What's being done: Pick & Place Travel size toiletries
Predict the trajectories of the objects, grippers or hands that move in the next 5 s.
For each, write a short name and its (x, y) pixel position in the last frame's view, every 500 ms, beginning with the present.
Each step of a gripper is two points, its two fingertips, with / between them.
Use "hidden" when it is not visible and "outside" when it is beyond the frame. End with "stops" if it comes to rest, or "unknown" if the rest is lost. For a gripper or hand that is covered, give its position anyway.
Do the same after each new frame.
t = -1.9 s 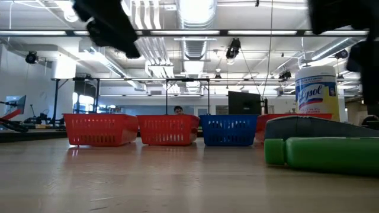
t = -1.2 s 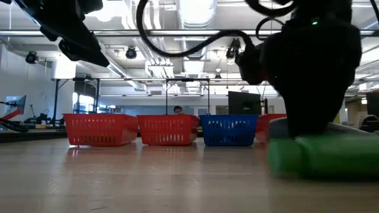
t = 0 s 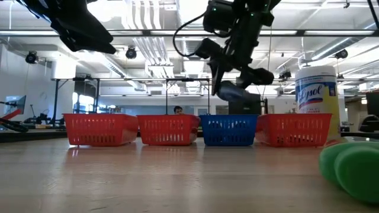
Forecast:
dark gray bottle: (233, 93) (227, 123) stops
gray toiletry with white label: hidden hidden hidden hidden (346, 64) (298, 50) (249, 81) (238, 107) (239, 113) stops
green bottle: (354, 168) (354, 168) (354, 168) (354, 168) (354, 168) (354, 168) (354, 168) (354, 168) (354, 168) (350, 166) (345, 164)
robot's left gripper: (115, 48)/(113, 35) (116, 48)/(114, 36) (116, 47)/(113, 36) (115, 49)/(111, 38) (113, 50)/(109, 39) (113, 51)/(109, 40) (113, 51)/(109, 40) (113, 51)/(109, 41) (109, 54)/(100, 41) (115, 64)/(110, 46) (113, 68)/(110, 48)
robot's right gripper: (214, 95)/(230, 101) (221, 82)/(243, 92) outside/(348, 59) outside outside outside/(341, 50) (231, 81)/(248, 88) (223, 98)/(247, 108) (289, 64)/(287, 80) outside/(306, 83) outside/(303, 160)

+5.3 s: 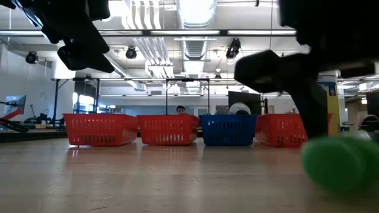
green bottle: (342, 162) (204, 47) (172, 30) (147, 18) (135, 31) (106, 64) (93, 94) (99, 117) (102, 130) stops
robot's left gripper: (114, 66)/(110, 45) (122, 13)/(101, 3) (147, 17)/(130, 27) (153, 13)/(143, 19) (144, 26)/(137, 30) (105, 60)/(108, 58) (98, 99)/(106, 95) (103, 112)/(116, 107) (129, 54)/(135, 37) (129, 8)/outside (131, 5)/outside
robot's right gripper: outside/(320, 161) (230, 48)/(227, 63) (168, 14)/(171, 33) (159, 15)/(163, 35) (165, 4)/(170, 34) (192, 11)/(204, 31) (214, 22)/(230, 36) (219, 30)/(234, 43) (236, 1)/(243, 25) (269, 12)/(273, 34) outside/(288, 21)

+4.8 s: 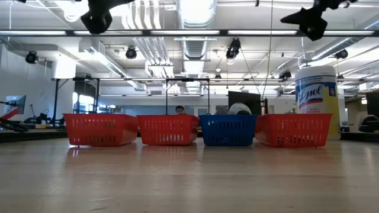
robot's left gripper: outside (111, 27)/(103, 6) (101, 41)/(95, 24) (96, 65)/(92, 51) stops
robot's right gripper: outside/(280, 21) (310, 7)/(300, 29) (322, 6)/(308, 28) (319, 48)/(306, 71) (319, 59)/(305, 83) (320, 62)/(306, 86) (318, 64)/(306, 84) (317, 65)/(307, 83) (317, 66)/(308, 82) (318, 64)/(307, 84) (319, 62)/(306, 85)

